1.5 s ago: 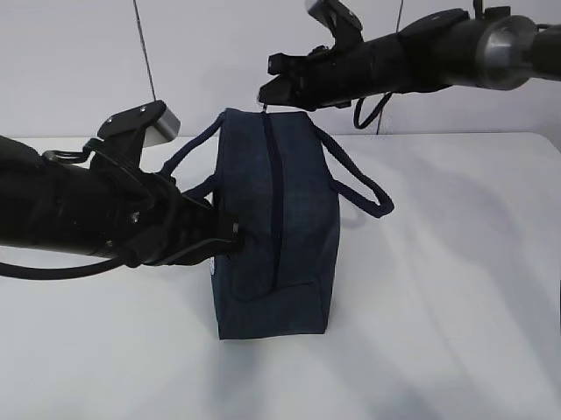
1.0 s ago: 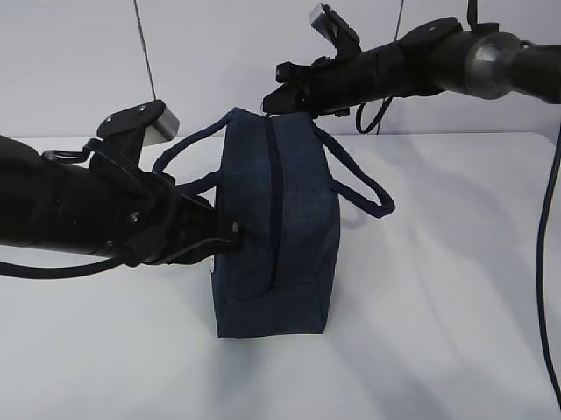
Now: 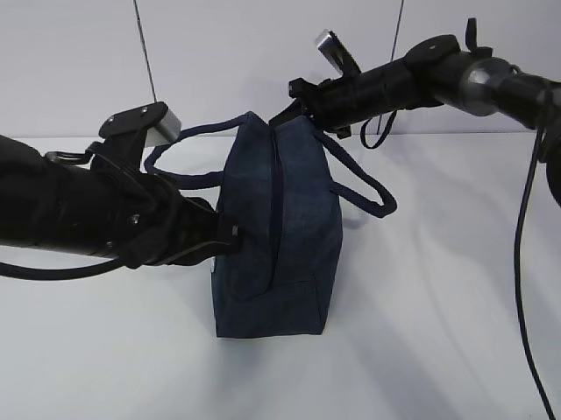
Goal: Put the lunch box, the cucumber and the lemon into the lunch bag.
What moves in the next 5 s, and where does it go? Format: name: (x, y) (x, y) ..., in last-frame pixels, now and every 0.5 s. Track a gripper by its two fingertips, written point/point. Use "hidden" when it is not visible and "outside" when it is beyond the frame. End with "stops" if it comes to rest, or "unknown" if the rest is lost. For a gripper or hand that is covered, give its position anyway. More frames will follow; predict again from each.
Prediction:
navy lunch bag: (277, 224) (277, 224) (276, 224) (246, 206) (217, 199) (209, 197) (209, 198) (216, 205) (220, 209) (224, 211) (226, 212)
robot's left gripper: (242, 243)/(242, 243) (242, 243)/(242, 243) (240, 243)/(240, 243) (192, 198)/(192, 198) (136, 184)/(136, 184) (127, 166)/(127, 166) (139, 170)/(139, 170) (139, 172)/(140, 172) (147, 178)/(148, 178) (152, 183)/(154, 183) (155, 186)/(157, 186)
robot's right gripper: (283, 129)/(283, 129) (280, 148)/(280, 148) (282, 136)/(282, 136) (283, 137)/(283, 137) (274, 133)/(274, 133) (269, 125)/(269, 125) (279, 136)/(279, 136) (296, 131)/(296, 131) (305, 151)/(305, 151) (329, 141)/(329, 141) (332, 155)/(332, 155)

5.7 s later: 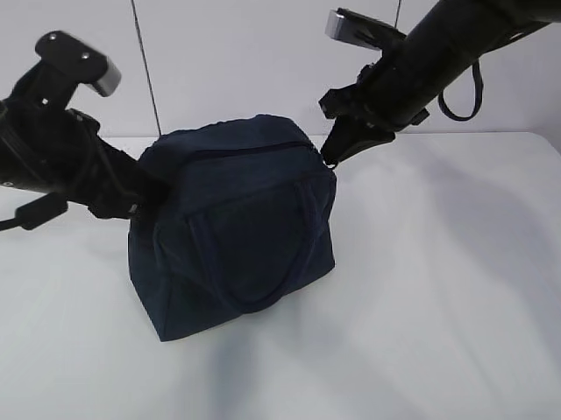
robot's left gripper: (145, 174)/(170, 193) (189, 133)/(210, 161) (222, 168)/(237, 198) (228, 185)/(237, 211) (229, 201)/(229, 202) (225, 204)/(226, 204) (225, 204)/(225, 205) (225, 209)/(225, 209) (224, 212)/(224, 212) (224, 215)/(224, 216) (223, 219)/(223, 219)
robot's right gripper: (332, 156)/(332, 156) (320, 151)/(320, 151) (319, 152)/(319, 152) (319, 152)/(319, 152) (324, 153)/(324, 153) (341, 142)/(341, 142) (339, 143)/(339, 143) (330, 129)/(330, 129) (347, 121)/(347, 121) (348, 134)/(348, 134) (339, 152)/(339, 152)

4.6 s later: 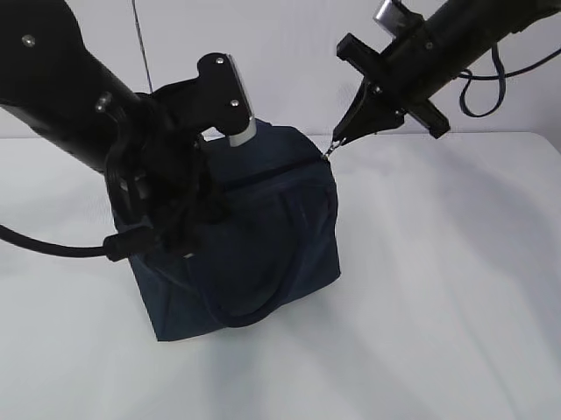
robot's left gripper: (224, 216)/(224, 216) (223, 219)/(223, 219) (223, 218)/(223, 219) (223, 218)/(223, 218) (221, 215)/(221, 215) (221, 213)/(221, 213) (222, 213)/(222, 213) (222, 213)/(222, 214) (217, 218)/(218, 223) (183, 196)/(192, 222) (33, 124)/(55, 146)
robot's right gripper: (345, 135)/(345, 135) (343, 151)/(343, 151) (365, 163)/(365, 163) (360, 190)/(360, 190) (350, 205)/(350, 205) (355, 204)/(355, 204) (343, 200)/(349, 201) (356, 173)/(368, 167) (376, 149)/(388, 142) (397, 122)/(411, 114) (445, 27)/(460, 15)

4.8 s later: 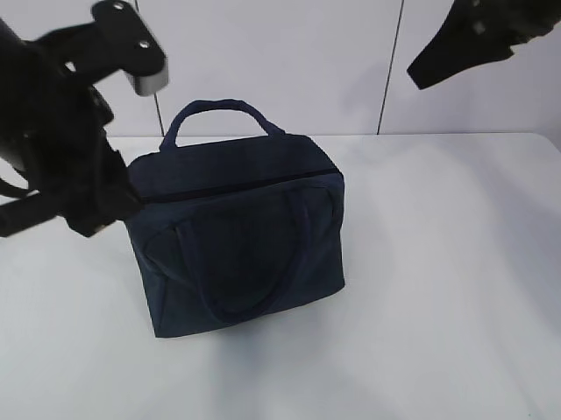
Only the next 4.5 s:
robot's left gripper: (127, 187)/(141, 213) outside outside stops
robot's right gripper: (416, 79)/(431, 69) outside (558, 86)/outside outside outside stops

